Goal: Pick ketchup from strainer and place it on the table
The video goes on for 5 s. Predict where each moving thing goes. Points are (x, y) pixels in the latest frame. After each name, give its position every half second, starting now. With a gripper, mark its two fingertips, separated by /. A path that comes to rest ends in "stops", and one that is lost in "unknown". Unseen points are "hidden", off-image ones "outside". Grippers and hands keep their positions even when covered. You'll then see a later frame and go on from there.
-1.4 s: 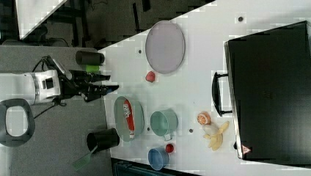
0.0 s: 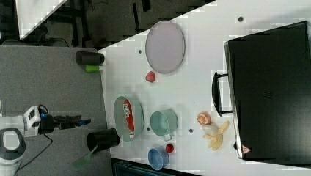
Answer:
red ketchup bottle: (129, 117) (129, 117) (129, 117) (129, 117) (129, 117) (129, 118) (115, 119) (98, 119) (114, 110) (130, 100) (145, 90)
black robot gripper: (91, 121)/(81, 118) (99, 122)/(91, 122) (115, 120)/(108, 121) (127, 117)/(121, 118) (132, 116)/(126, 117) (133, 116)/(127, 117) (119, 118)/(113, 118) (104, 119)/(97, 119) (120, 110)/(113, 109) (138, 100)/(129, 99) (154, 91)/(145, 89)

